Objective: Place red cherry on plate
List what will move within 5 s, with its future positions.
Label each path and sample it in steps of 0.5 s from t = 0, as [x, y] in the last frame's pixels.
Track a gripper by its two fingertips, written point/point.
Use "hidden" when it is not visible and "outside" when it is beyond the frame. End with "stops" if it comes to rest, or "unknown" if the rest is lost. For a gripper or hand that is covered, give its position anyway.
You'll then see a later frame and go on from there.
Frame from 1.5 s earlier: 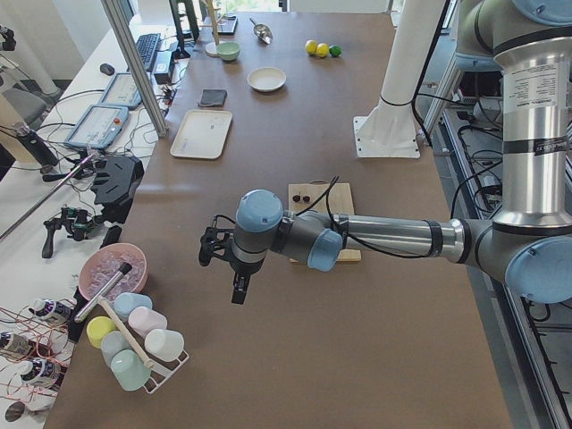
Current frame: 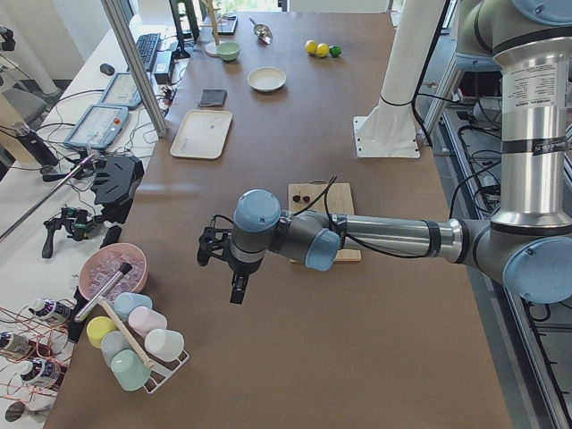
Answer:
robot's left gripper: [236, 298]/[242, 267] [236, 300]/[241, 269] [232, 298]/[238, 267] [234, 298]/[240, 267] [231, 297]/[239, 266] [224, 293]/[234, 263] [220, 292]/[229, 261] [219, 289]/[228, 258] stops
robot's right gripper: [281, 10]/[281, 3] [279, 11]/[280, 4] [277, 11]/[278, 4] [270, 10]/[270, 3] [265, 15]/[265, 8] [258, 28]/[257, 20] [261, 54]/[259, 46] [271, 69]/[268, 61] [273, 75]/[272, 67] [271, 75]/[271, 73] [264, 70]/[264, 70]

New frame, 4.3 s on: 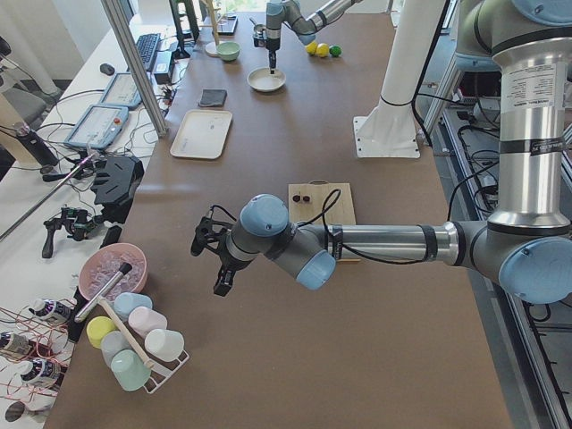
cream round plate: [266, 80] [262, 82] [258, 85] [261, 100] [266, 121] [267, 134] stops
robot's left gripper: [217, 288]/[227, 257] [216, 287]/[226, 256] [217, 288]/[227, 257] [218, 290]/[228, 259] [219, 290]/[228, 259] [219, 291]/[228, 260] [219, 284]/[226, 253] [233, 238]/[237, 211] [259, 209]/[262, 187] [284, 197]/[287, 179] [298, 200]/[302, 183]
robot's right gripper: [273, 76]/[272, 70] [269, 73]/[268, 73] [259, 67]/[259, 67] [260, 90]/[260, 89] [265, 110]/[265, 110] [267, 121]/[267, 121] [265, 120]/[265, 116] [253, 94]/[254, 87] [250, 69]/[249, 62] [251, 60]/[251, 53] [253, 57]/[252, 50]

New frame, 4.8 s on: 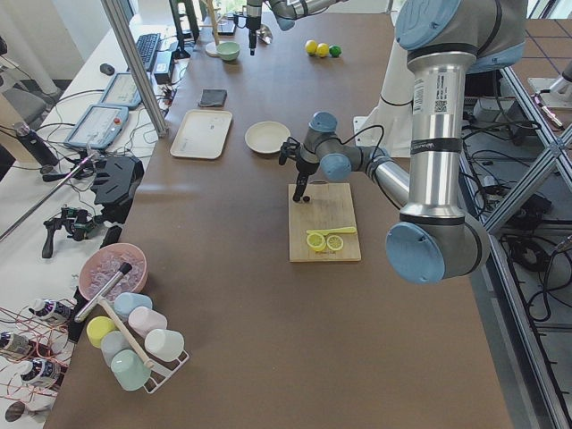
dark red cherry: [296, 198] [296, 198] [296, 198] [296, 198] [296, 198] [296, 198] [285, 184] [271, 167] [263, 149] [269, 133] hidden
dark red cherry: [307, 198] [307, 198] [307, 198] [306, 198] [306, 198] [306, 198] [295, 184] [281, 166] [273, 148] [279, 132] hidden
robot's left gripper: [295, 197]/[298, 180] [302, 204]/[306, 188] [304, 205]/[308, 193] [305, 203]/[307, 196] [305, 203]/[306, 196] [305, 200]/[306, 196] [300, 198]/[300, 196] [280, 179]/[280, 177] [271, 147]/[271, 145] [277, 132]/[277, 131] [272, 130]/[272, 128]

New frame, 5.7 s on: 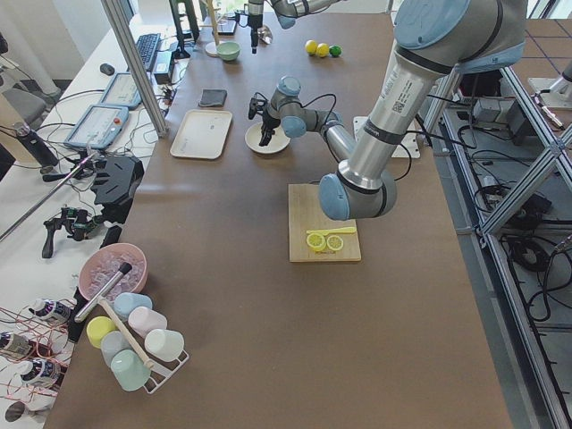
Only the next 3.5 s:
robot's left gripper: [262, 145]/[264, 133] [221, 167]/[226, 150] [198, 230]/[201, 210] [203, 280]/[206, 253] [210, 290]/[215, 259] [226, 295]/[229, 263] [230, 301]/[232, 269] [228, 303]/[231, 271]
robot's right gripper: [255, 56]/[254, 49] [256, 46]/[255, 39] [262, 22]/[260, 15] [269, 4]/outside [275, 2]/outside [272, 8]/[272, 2] stops

